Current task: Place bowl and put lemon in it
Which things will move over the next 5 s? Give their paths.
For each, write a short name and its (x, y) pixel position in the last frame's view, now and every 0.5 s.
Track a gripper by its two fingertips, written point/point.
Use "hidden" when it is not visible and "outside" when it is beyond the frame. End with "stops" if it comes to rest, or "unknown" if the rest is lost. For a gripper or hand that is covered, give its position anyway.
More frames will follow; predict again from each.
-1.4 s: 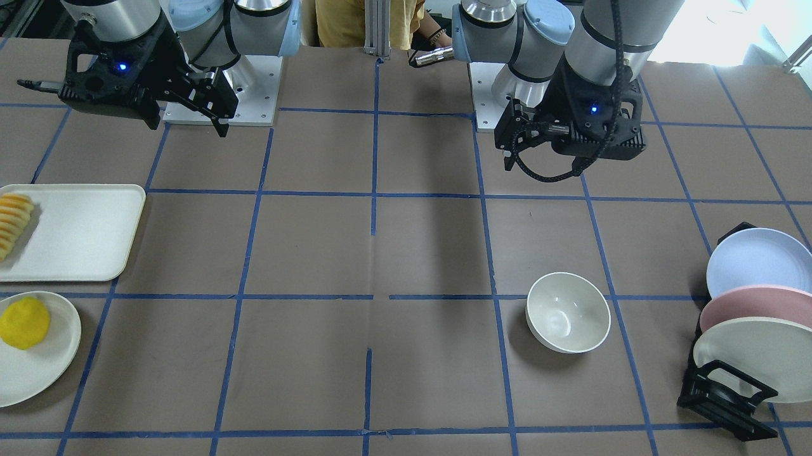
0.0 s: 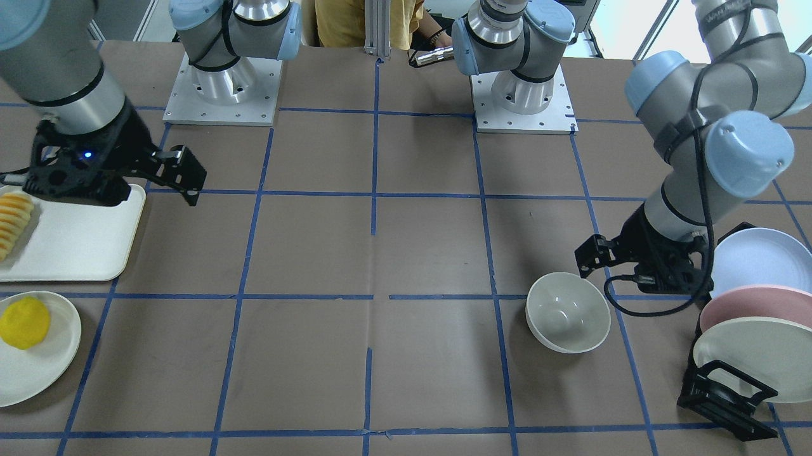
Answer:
white bowl: (568, 313) (568, 313) (568, 313) (555, 310) (537, 307) (429, 289) (389, 284) (379, 286) (370, 286) stops
yellow lemon: (24, 323) (24, 323) (24, 323) (28, 321) (32, 320) (26, 297) (80, 280) (156, 265) (231, 254) (301, 254) (347, 271)
robot's left gripper: (632, 271)/(580, 270) (630, 314)/(585, 314) (619, 317)/(585, 317) (598, 319)/(598, 319) (577, 314)/(577, 314) (464, 292)/(464, 292) (414, 291)/(414, 291) (415, 291)/(408, 291) (514, 282)/(464, 277) (584, 227)/(523, 220) (585, 188)/(522, 182)
robot's right gripper: (194, 198)/(131, 192) (75, 243)/(13, 241) (25, 299)/outside (42, 334)/outside (57, 329)/(4, 335) (52, 308)/(15, 312) (74, 288)/(33, 291) (166, 276)/(125, 274) (253, 267)/(215, 263) (328, 267)/(291, 264) (380, 279)/(346, 277)

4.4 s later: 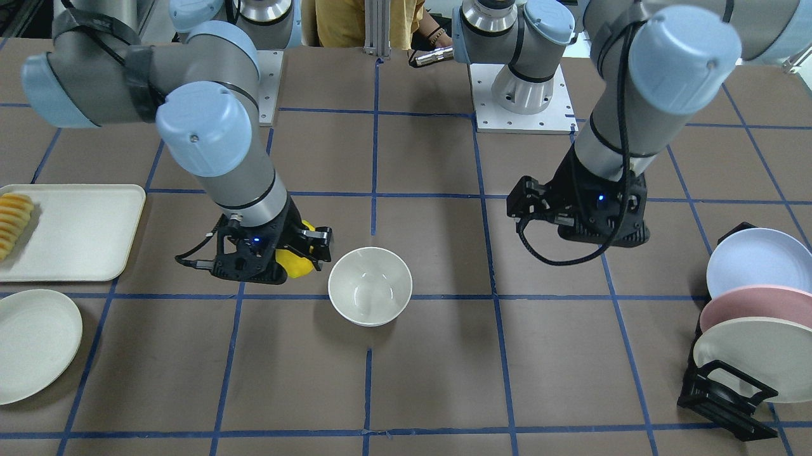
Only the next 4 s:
yellow lemon: (294, 252) (340, 269) (371, 284) stops
robot's left gripper: (580, 236)/(520, 229) (586, 190)/(523, 184) (584, 180)/(521, 175) (584, 178)/(520, 172) (583, 178)/(520, 172) (586, 175)/(522, 169) (591, 171)/(526, 165) stops
robot's right gripper: (317, 266)/(281, 262) (376, 277)/(341, 275) (388, 286)/(355, 284) (388, 293)/(357, 290) (387, 293)/(353, 290) (377, 275)/(328, 270) (324, 230)/(271, 221) (261, 185)/(205, 172) (249, 166)/(190, 157)

